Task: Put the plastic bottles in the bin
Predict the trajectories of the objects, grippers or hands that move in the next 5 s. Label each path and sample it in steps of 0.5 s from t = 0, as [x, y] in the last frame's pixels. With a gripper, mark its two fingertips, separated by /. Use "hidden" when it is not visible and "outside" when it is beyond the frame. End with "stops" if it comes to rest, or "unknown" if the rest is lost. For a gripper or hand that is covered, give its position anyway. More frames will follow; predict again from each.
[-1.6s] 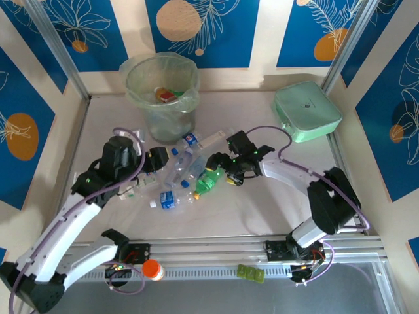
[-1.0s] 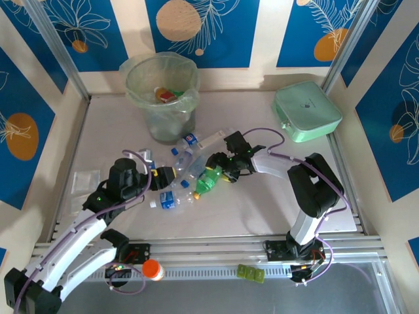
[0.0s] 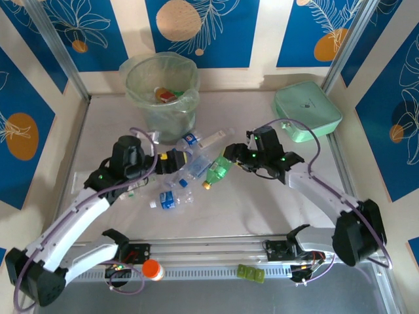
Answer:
green bottle with yellow cap: [218, 169] [222, 163] [226, 158] [229, 155] [214, 124] [197, 107] [182, 95] [169, 86] [172, 87] stops
robot's left gripper: [167, 157]/[185, 156] [205, 152]/[220, 157] [227, 159]/[234, 165] [229, 159]/[234, 164] [214, 131]/[220, 134] [174, 83]/[184, 79] [162, 76]/[170, 68] [165, 89]/[175, 78] [162, 87]/[175, 74] [151, 106]/[169, 96] [133, 140]/[153, 135]
robot's right gripper: [225, 154]/[234, 160] [231, 145]/[238, 146] [237, 143]/[243, 145] [237, 142]/[245, 144] [246, 142]/[259, 145] [245, 143]/[259, 147] [243, 145]/[257, 150] [240, 145]/[254, 151] [239, 146]/[254, 150] [212, 166]/[228, 159] [190, 202]/[195, 179]

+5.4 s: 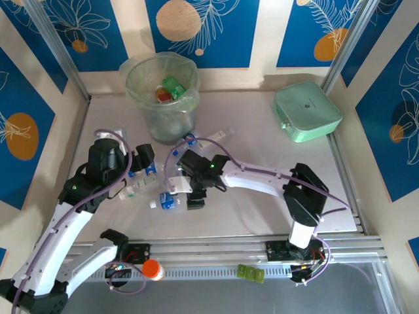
blue-label bottle with white cap: [173, 199] [173, 199] [171, 199] [171, 197] [185, 178] [202, 163] [211, 158] [219, 159] [203, 131] [187, 104] [172, 76]
robot's left gripper: [128, 153]/[149, 148] [124, 153]/[147, 149] [121, 153]/[146, 149] [121, 153]/[147, 149] [138, 142]/[160, 142] [188, 133]/[195, 138] [206, 133]/[207, 135] [218, 133]/[220, 138] [219, 138]/[222, 142] [185, 94]/[189, 94] [149, 61]/[153, 56]
robot's right gripper: [190, 203]/[187, 182] [183, 202]/[179, 183] [184, 207]/[182, 192] [183, 204]/[182, 193] [194, 190]/[197, 179] [204, 179]/[209, 168] [211, 174]/[216, 163] [217, 175]/[221, 164] [218, 179]/[223, 166] [222, 171]/[235, 155] [224, 163]/[239, 155]

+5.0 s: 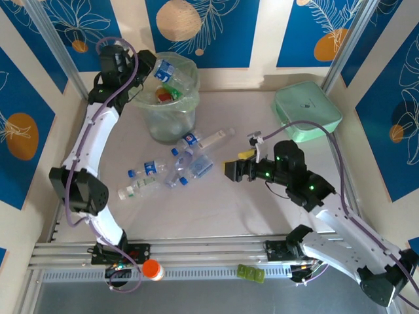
blue-label bottle with white cap: [172, 76] [172, 79] [168, 85] [163, 92] [158, 100] stops
clear bottle with cream label: [212, 140] [212, 140] [212, 140] [212, 140] [212, 140] [212, 140] [212, 140] [212, 140] [217, 142] [226, 144] [232, 149]
robot's left gripper: [149, 62]/[153, 57] [153, 73]/[155, 68] [152, 78]/[158, 65] [142, 74]/[150, 60] [146, 110]/[159, 101] [147, 149]/[162, 146] [145, 151]/[161, 150] [145, 151]/[160, 150] [142, 150]/[159, 148] [154, 148]/[172, 149] [201, 155]/[219, 163]
robot's right gripper: [223, 163]/[239, 155] [211, 168]/[227, 161] [210, 163]/[226, 156] [218, 162]/[234, 156] [222, 151]/[238, 152] [221, 136]/[235, 146] [217, 128]/[233, 142] [218, 134]/[230, 144] [223, 137]/[230, 145] [237, 125]/[245, 135] [238, 134]/[247, 142]

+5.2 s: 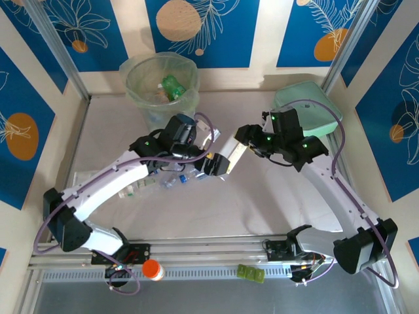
blue-label bottle with white cap: [158, 101] [158, 101] [158, 101] [158, 101] hidden [158, 101] [156, 101] [154, 104] [153, 107] stops
clear bottle with cream label: [233, 151] [235, 154] [232, 154] [206, 130] [175, 88] [169, 76] [164, 80] [161, 84] [160, 87] stops
robot's left gripper: [212, 156]/[229, 166] [223, 161]/[238, 171] [225, 162]/[234, 169] [204, 143]/[214, 147] [165, 87]/[177, 81] [166, 82]/[173, 72] [171, 80]/[174, 70] [165, 85]/[170, 66] [153, 81]/[159, 61] [139, 112]/[153, 95] [118, 155]/[137, 140]
robot's right gripper: [237, 137]/[246, 143] [237, 141]/[246, 147] [234, 140]/[247, 149] [238, 134]/[254, 144] [242, 131]/[259, 141] [240, 139]/[258, 149] [235, 146]/[254, 156] [231, 147]/[251, 155] [231, 147]/[252, 154] [218, 154]/[235, 162] [211, 152]/[224, 167]

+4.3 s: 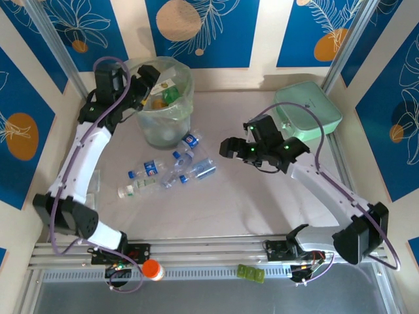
pale-blue-label bottle with blue cap: [200, 171] [200, 171] [200, 171] [204, 172] [209, 173] [225, 156] [227, 156] [227, 156] [215, 144] [189, 112] [160, 81]
robot's left gripper: [148, 93]/[158, 74] [118, 144]/[137, 129] [117, 156]/[137, 142] [112, 157]/[134, 143] [130, 150]/[152, 141] [190, 148]/[209, 156] [215, 156]/[231, 168] [223, 159]/[232, 166] [220, 154]/[228, 161] [182, 116]/[193, 116] [159, 82]/[168, 73]
robot's right gripper: [223, 151]/[243, 156] [214, 159]/[229, 172] [208, 155]/[221, 170] [208, 161]/[216, 171] [218, 161]/[226, 170] [234, 140]/[242, 150] [233, 141]/[241, 149] [231, 142]/[239, 149] [228, 135]/[244, 148] [250, 124]/[264, 138] [247, 134]/[261, 148]

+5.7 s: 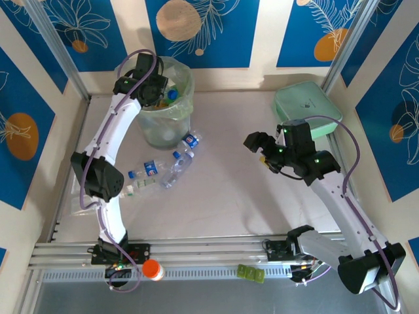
pale-blue-label bottle with blue cap: [153, 89] [155, 96] [150, 97] stops
clear unlabelled bottle: [177, 170] [177, 170] [177, 170] [177, 170] [177, 170] [178, 170] [182, 170] [195, 165] [207, 160] [218, 156] [223, 156]
robot's left gripper: [156, 96]/[161, 84] [153, 100]/[158, 81] [148, 96]/[154, 75] [130, 134]/[142, 116] [123, 158]/[139, 144] [119, 161]/[138, 150] [116, 160]/[136, 150] [140, 151]/[160, 148] [187, 154]/[204, 159] [219, 155]/[231, 164] [226, 157]/[232, 162]
robot's right gripper: [247, 144]/[261, 158] [247, 145]/[262, 158] [244, 144]/[260, 156] [223, 148]/[237, 158] [193, 152]/[206, 163] [180, 159]/[192, 169] [182, 161]/[190, 168] [191, 153]/[199, 159] [212, 143]/[219, 147] [223, 145]/[229, 148] [228, 144]/[233, 147]

